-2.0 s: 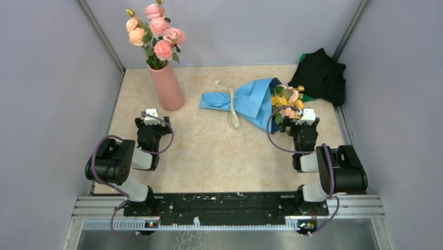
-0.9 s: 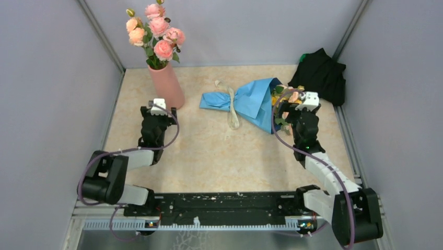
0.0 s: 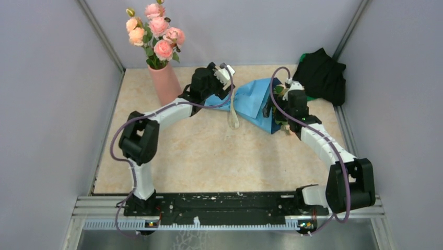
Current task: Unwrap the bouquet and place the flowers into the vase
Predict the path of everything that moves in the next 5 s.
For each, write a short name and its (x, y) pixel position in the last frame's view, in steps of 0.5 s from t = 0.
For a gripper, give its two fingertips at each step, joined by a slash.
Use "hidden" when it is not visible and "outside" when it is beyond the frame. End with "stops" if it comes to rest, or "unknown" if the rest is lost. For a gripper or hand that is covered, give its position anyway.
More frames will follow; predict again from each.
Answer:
bouquet wrapped in blue paper: (258, 103) (258, 103) (258, 104) (259, 111) (260, 118) (260, 122) (257, 122) (257, 122) (257, 122) (253, 117) (250, 114)
cream ribbon: (231, 106) (231, 106) (233, 108) (243, 123) (253, 138) (261, 147) (266, 145) (265, 144) (263, 144) (257, 138) (251, 135)
robot's left gripper: (217, 73)/(229, 87) (216, 80)/(228, 91) (216, 91)/(228, 100) (220, 109)/(232, 117) (224, 125)/(236, 135) (235, 141)/(247, 152) (235, 139)/(248, 150) (233, 125)/(245, 135) (239, 116)/(252, 125) (233, 130)/(246, 138) (231, 135)/(243, 142)
robot's right gripper: (263, 110)/(282, 113) (265, 115)/(284, 116) (266, 115)/(285, 116) (266, 116)/(284, 118) (265, 124)/(283, 128) (253, 110)/(270, 112) (256, 94)/(275, 96) (259, 97)/(282, 97) (260, 122)/(280, 124) (250, 126)/(268, 127) (245, 114)/(263, 115)

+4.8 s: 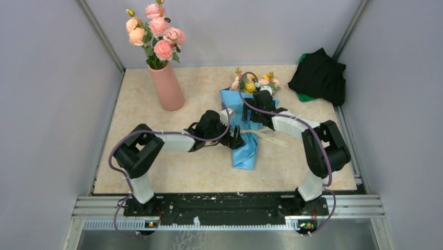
robot's left gripper: (233, 137)/(245, 144) (226, 120)/(240, 127) (234, 113)/(248, 120) (248, 120)/(260, 124) (239, 119)/(251, 121) (236, 121)/(247, 122) (236, 121)/(247, 122) (236, 121)/(247, 122) (240, 118)/(250, 120) (257, 115)/(266, 119) (252, 120)/(258, 120)
robot's right gripper: (244, 116)/(262, 117) (254, 99)/(274, 99) (267, 129)/(287, 128) (266, 139)/(285, 138) (266, 140)/(285, 141) (270, 139)/(288, 141) (278, 134)/(289, 136) (281, 137)/(281, 137) (284, 123)/(285, 123) stops

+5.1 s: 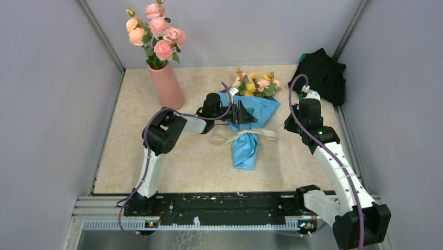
cream ribbon: (245, 135) (250, 133) (263, 124) (266, 129) (268, 134) (270, 138) (269, 139) stops
robot's left gripper: (251, 120)/(256, 120) (249, 120)/(254, 120) (245, 120)/(251, 120) (244, 120)/(249, 119) (243, 120)/(248, 119) (241, 119)/(246, 119) (232, 113)/(242, 125) (222, 128)/(230, 142) (227, 120)/(235, 135) (232, 123)/(238, 134) (237, 129)/(238, 131)
robot's right gripper: (287, 121)/(287, 121) (302, 107)/(302, 107) (328, 90)/(329, 90) (356, 77)/(356, 77) (367, 80)/(367, 80) (315, 95)/(327, 99) (288, 106)/(299, 108) (277, 108)/(288, 110) (278, 111)/(289, 113) (279, 113)/(290, 115) (279, 115)/(290, 117)

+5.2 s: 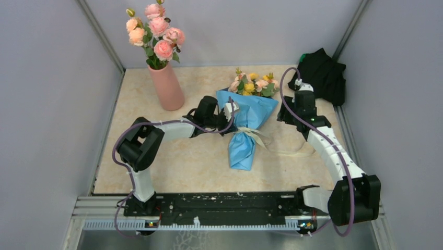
cream ribbon: (268, 142) (266, 141) (263, 140) (258, 137) (250, 133) stops
robot's left gripper: (238, 130)/(238, 130) (235, 128)/(235, 128) (227, 127)/(227, 127) (212, 116)/(212, 116) (183, 100)/(183, 100) (182, 99)/(198, 103) (215, 101)/(229, 107) (240, 99)/(252, 106) (233, 106)/(244, 110) stops
robot's right gripper: (279, 115)/(291, 117) (262, 115)/(273, 116) (241, 118)/(251, 119) (240, 118)/(250, 119) (240, 118)/(250, 119) (241, 119)/(250, 120) (250, 107)/(260, 108) (256, 109)/(268, 109) (249, 124)/(258, 123) (239, 132)/(247, 131) (240, 131)/(240, 131)

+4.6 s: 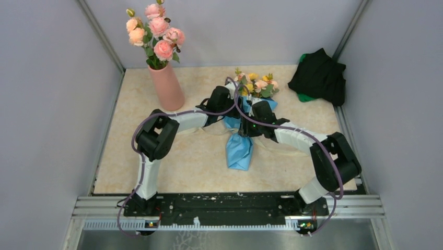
cream ribbon: (249, 137) (249, 136) (250, 134) (250, 133) (252, 131) (253, 128) (258, 120) (265, 110) (277, 102) (281, 118) (273, 142)
robot's right gripper: (239, 133)/(246, 132) (239, 131)/(240, 131) (240, 127)/(241, 127) (244, 128)/(244, 128) (248, 126)/(249, 126) (253, 110)/(253, 110) (262, 90)/(262, 90) (291, 60)/(292, 60) (325, 34)/(325, 34) (319, 62)/(319, 62) (277, 108)/(289, 107)

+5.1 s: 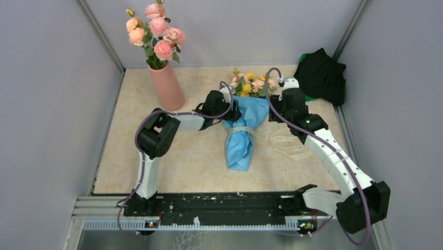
cream ribbon: (273, 142) (273, 142) (273, 142) (273, 141) (273, 139) (274, 139) (276, 138) (283, 138) (290, 138) (292, 139) (292, 141)
robot's right gripper: (271, 112)/(283, 111) (257, 133)/(268, 131) (253, 136)/(264, 134) (254, 131)/(263, 129) (255, 127)/(264, 125) (260, 123)/(271, 122) (268, 121)/(269, 121) (282, 107)/(282, 107) (310, 85)/(310, 85) (289, 119)/(300, 122) (264, 121)/(273, 122)

